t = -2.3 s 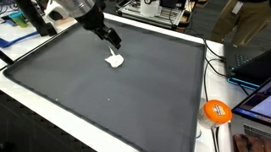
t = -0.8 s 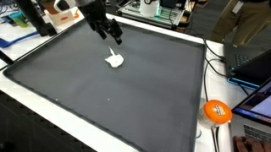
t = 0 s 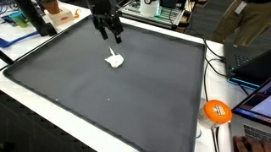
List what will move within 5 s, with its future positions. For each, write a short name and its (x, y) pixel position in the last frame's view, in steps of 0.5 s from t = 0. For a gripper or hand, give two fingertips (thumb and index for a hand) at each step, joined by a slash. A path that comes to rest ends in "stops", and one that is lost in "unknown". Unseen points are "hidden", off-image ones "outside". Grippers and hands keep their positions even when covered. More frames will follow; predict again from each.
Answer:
gripper: (106, 39)/(119, 43) (114, 35)/(128, 37) (111, 34)/(126, 37) (112, 36)/(127, 38) (115, 33)/(131, 34) (118, 31)/(135, 31) (122, 32)/(139, 31) (112, 22)/(128, 24) (105, 4)/(122, 10) (104, 3)/(121, 8) outside

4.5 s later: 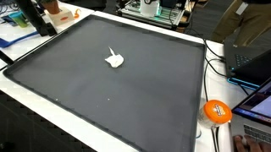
human hand: (237, 137)/(246, 136) (237, 137)/(246, 136) (237, 137)/(246, 136) (237, 137)/(246, 136) (237, 137)/(246, 136) (238, 136)/(245, 133) (238, 136)/(245, 133) (238, 137)/(246, 136) (238, 136)/(248, 130) (238, 136)/(252, 130) (238, 137)/(251, 132)
gripper: (104, 4)/(121, 9) outside (109, 12)/(128, 19) (106, 30)/(127, 35) (102, 46)/(121, 49) (104, 60)/(122, 61) (110, 63)/(118, 64) (113, 63)/(115, 63) (113, 59)/(121, 60) (105, 36)/(125, 41) (106, 22)/(125, 28)

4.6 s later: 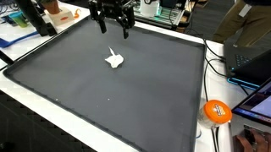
human hand: (238, 136)/(253, 130) (238, 137)/(250, 133) (238, 137)/(248, 135) (237, 137)/(246, 136) (237, 137)/(246, 136) (237, 137)/(246, 136) (237, 137)/(246, 136) (237, 137)/(245, 133) (238, 136)/(245, 130) (238, 136)/(246, 130) (238, 136)/(247, 130)
gripper: (104, 32)/(125, 37) (106, 22)/(124, 28) (102, 19)/(121, 31) (105, 23)/(128, 35) (104, 37)/(125, 50) (105, 41)/(125, 53) (102, 49)/(122, 60) (106, 48)/(124, 60) (107, 52)/(125, 63) (107, 55)/(125, 66) (108, 56)/(125, 67)

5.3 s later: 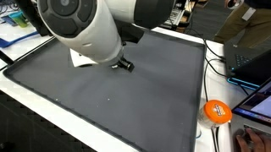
human hand: (238, 136)/(248, 130) (238, 136)/(248, 130) (238, 136)/(247, 130) (237, 136)/(246, 131) (237, 136)/(244, 131) (237, 136)/(243, 132) (237, 136)/(243, 132) (236, 136)/(243, 131) (234, 135)/(242, 130) (234, 137)/(243, 133) (237, 138)/(245, 133)
gripper: (108, 57)/(125, 67) (105, 53)/(123, 65) (106, 44)/(128, 55) (108, 42)/(131, 51) (100, 42)/(121, 51) (94, 50)/(110, 56) (95, 46)/(110, 50) (93, 47)/(108, 52) (98, 47)/(113, 52) (97, 41)/(112, 45) (96, 39)/(112, 43)

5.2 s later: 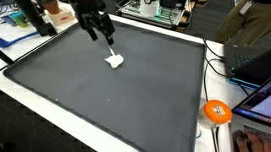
human hand: (238, 138)/(247, 131) (237, 138)/(244, 133) (236, 138)/(242, 135) (237, 138)/(244, 133) (238, 138)/(246, 132) (238, 138)/(244, 131) (237, 138)/(243, 131) (237, 138)/(243, 131) (237, 138)/(242, 132) (237, 138)/(243, 131) (237, 138)/(245, 130)
gripper: (96, 40)/(111, 44) (101, 33)/(116, 36) (106, 28)/(122, 30) (105, 32)/(121, 33) (106, 32)/(122, 31) (108, 33)/(124, 30) (107, 33)/(123, 31) (106, 33)/(122, 34) (108, 32)/(124, 33) (110, 32)/(127, 32) (117, 36)/(134, 35)

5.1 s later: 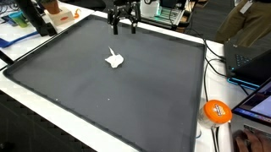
human hand: (238, 138)/(246, 130) (237, 137)/(242, 135) (237, 137)/(243, 135) (237, 137)/(243, 134) (237, 137)/(243, 135) (237, 138)/(242, 135) (237, 138)/(243, 134) (237, 138)/(244, 132) (238, 138)/(245, 130) (237, 138)/(244, 135) (237, 138)/(244, 134)
gripper: (117, 35)/(134, 34) (119, 35)/(136, 33) (118, 35)/(135, 33) (117, 37)/(134, 34) (121, 44)/(138, 39) (118, 44)/(135, 39) (113, 42)/(129, 39) (110, 40)/(126, 39) (115, 41)/(130, 39) (116, 38)/(132, 39) (113, 20)/(131, 20)

